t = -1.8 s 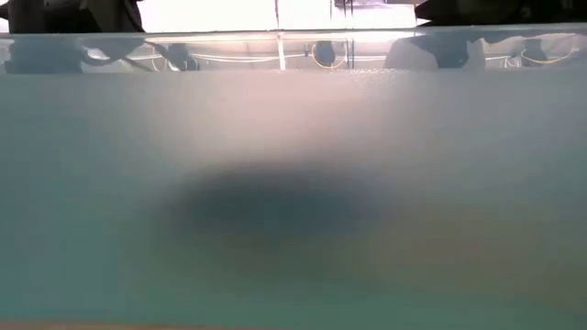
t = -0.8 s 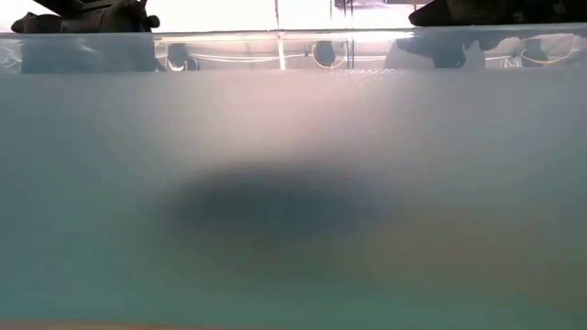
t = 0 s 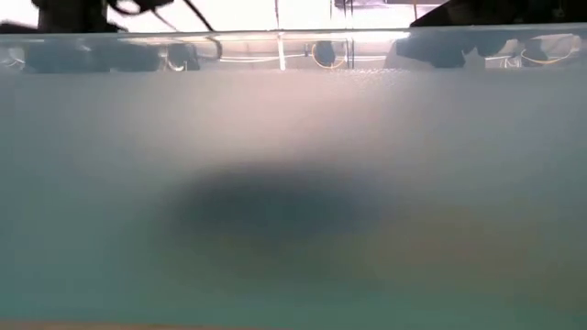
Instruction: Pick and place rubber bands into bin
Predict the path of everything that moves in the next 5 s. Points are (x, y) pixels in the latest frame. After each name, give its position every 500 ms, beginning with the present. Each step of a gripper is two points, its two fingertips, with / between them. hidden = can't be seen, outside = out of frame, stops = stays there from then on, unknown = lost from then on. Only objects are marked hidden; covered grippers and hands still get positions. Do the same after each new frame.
left gripper: outside (147, 29)/(161, 32) (211, 22)/(227, 22) (209, 68)/(226, 68) (202, 118)/(224, 118) (181, 124)/(214, 124) (170, 87)/(188, 87) outside outside outside outside
right gripper: (396, 52)/(409, 25) (394, 60)/(413, 32) (396, 64)/(412, 41) (397, 66)/(411, 44) (397, 66)/(411, 46) (398, 67)/(411, 48) (402, 72)/(414, 58) (402, 69)/(416, 52) (400, 62)/(415, 40) stops

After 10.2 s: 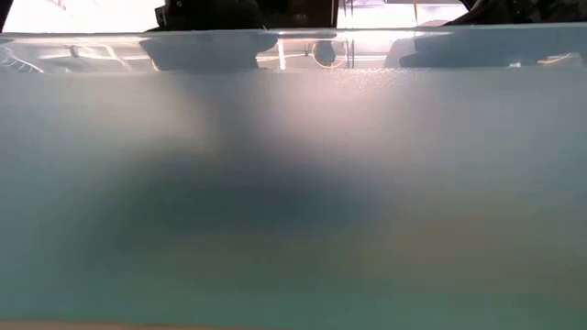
left gripper: (206, 147)/(238, 147) (178, 64)/(193, 64) (83, 20)/(92, 20) outside outside outside outside outside outside outside outside
right gripper: (400, 62)/(415, 39) (400, 62)/(415, 39) (400, 62)/(415, 39) (400, 62)/(415, 39) (399, 61)/(414, 39) (398, 58)/(413, 36) (397, 51)/(411, 27) stops

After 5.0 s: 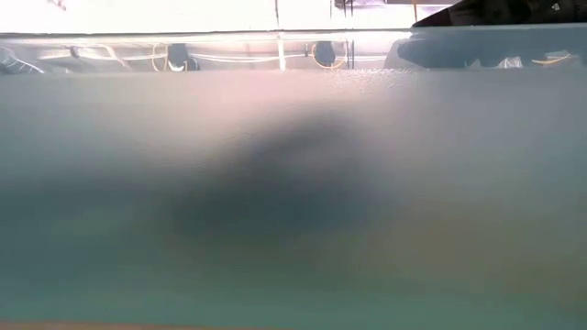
left gripper: outside outside outside outside outside (156, 156)/(188, 156) (156, 147)/(188, 147) outside (150, 20)/(161, 12) (120, 68)/(140, 32) (143, 55)/(126, 30)
right gripper: (397, 51)/(411, 27) (398, 55)/(412, 32) (399, 60)/(413, 38) (403, 67)/(416, 47) (406, 74)/(418, 57) (408, 78)/(420, 62) (409, 75)/(420, 59) (422, 58)/(438, 37) (437, 45)/(456, 22) (454, 48)/(470, 27) (454, 64)/(467, 47)

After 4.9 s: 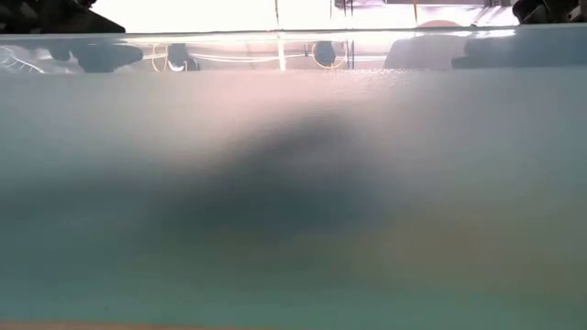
right gripper: (452, 63)/(464, 48) (460, 65)/(480, 45) (468, 67)/(497, 42) (472, 68)/(506, 40) outside outside outside outside outside outside outside

